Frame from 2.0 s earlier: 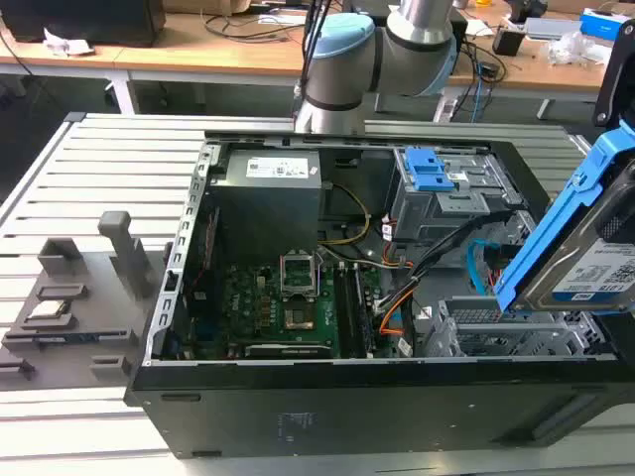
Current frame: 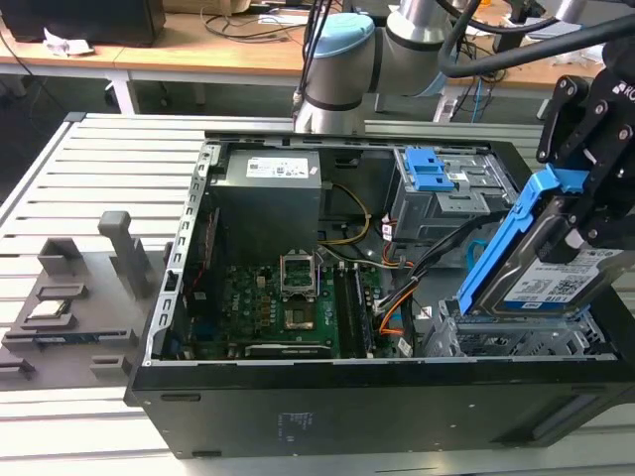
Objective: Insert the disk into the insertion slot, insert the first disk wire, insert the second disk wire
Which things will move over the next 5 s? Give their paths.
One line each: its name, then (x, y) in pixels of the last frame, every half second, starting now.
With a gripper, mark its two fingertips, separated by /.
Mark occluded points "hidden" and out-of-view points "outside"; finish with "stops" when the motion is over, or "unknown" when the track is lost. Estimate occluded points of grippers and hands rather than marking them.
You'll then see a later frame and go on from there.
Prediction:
hard disk in blue caddy: (562, 247) (554, 250) (549, 253) (545, 256) (541, 261) (534, 271) (526, 281) (520, 288) (514, 297) (496, 321) (489, 331)
gripper: (437, 254)/(445, 281) (433, 260)/(440, 287) (431, 257)/(438, 283) (429, 262)/(436, 288) (427, 268)/(434, 293) (424, 278)/(430, 304) (420, 287)/(426, 313) (417, 295)/(423, 320) (416, 299)/(422, 323) (416, 295)/(423, 327) (416, 301)/(421, 322)

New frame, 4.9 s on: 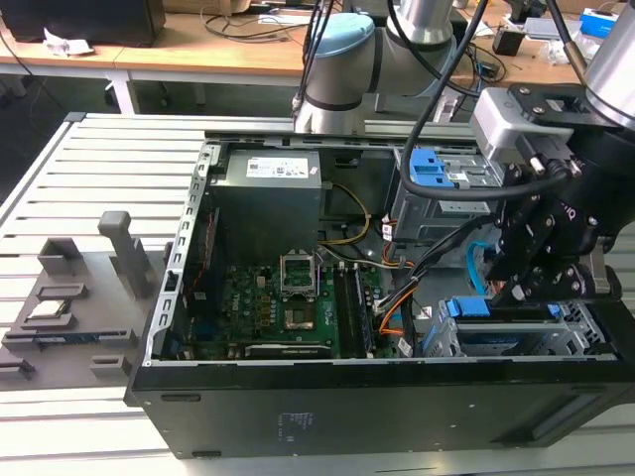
gripper: (416, 298)/(422, 325) (418, 310)/(419, 314) (419, 312)/(419, 312) (422, 312)/(422, 312) (455, 306)/(455, 307) (456, 284)/(456, 284) (446, 258)/(446, 258) (446, 258)/(446, 259) (444, 250)/(449, 266) (440, 257)/(446, 276) (439, 263)/(446, 282)

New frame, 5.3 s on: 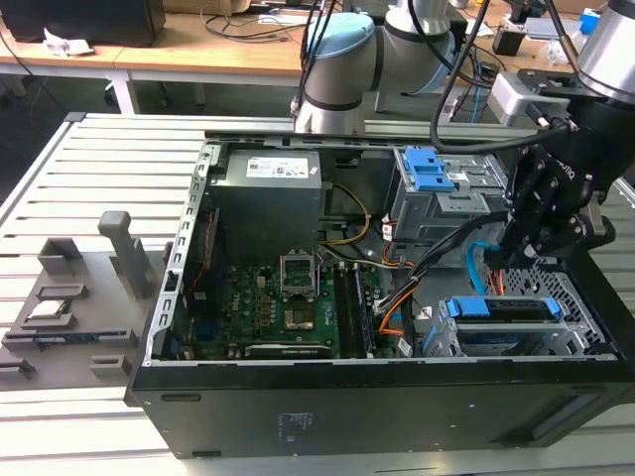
red-orange power cable with black connector: (498, 269) (502, 272) (505, 276) (509, 280) (512, 284) stops
gripper: (439, 264)/(445, 283) (441, 271)/(443, 276) (442, 272)/(443, 277) (451, 297)/(453, 303) (455, 307)/(456, 313) (455, 310)/(457, 316) (455, 311)/(457, 317) (454, 314)/(456, 319) (454, 316)/(456, 322) (453, 312)/(457, 324) (460, 294)/(464, 306)

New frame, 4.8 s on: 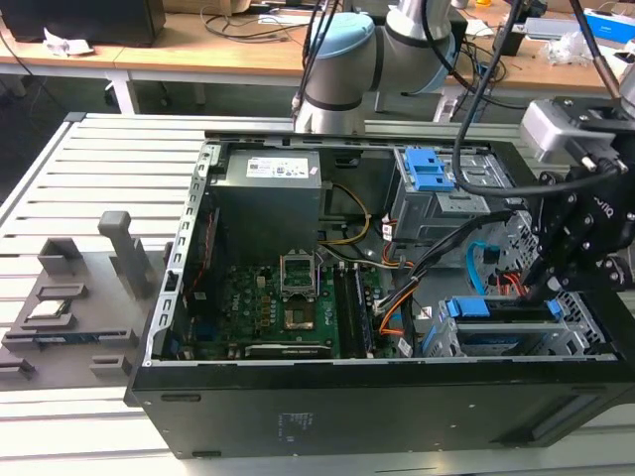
gripper: (458, 299)/(463, 312) (466, 291)/(466, 292) (467, 290)/(467, 291) (467, 290)/(467, 291) (467, 290)/(467, 291) (464, 284)/(469, 298) (456, 271)/(463, 288) (442, 265)/(447, 281) (429, 260)/(434, 276) (417, 260)/(421, 276) (401, 264)/(405, 280)

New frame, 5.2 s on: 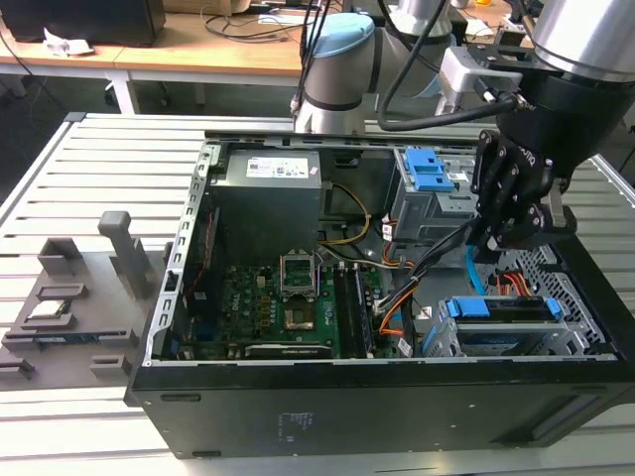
blue SATA data cable: (477, 262) (477, 262) (478, 263) (480, 268) (485, 272) (490, 274) stops
gripper: (401, 265)/(405, 281) (402, 265)/(405, 281) (403, 271)/(404, 275) (406, 285)/(408, 289) (415, 301)/(416, 306) (424, 307)/(425, 312) (426, 311)/(427, 315) (426, 313)/(427, 318) (425, 315)/(427, 319) (425, 313)/(427, 321) (429, 299)/(432, 311)

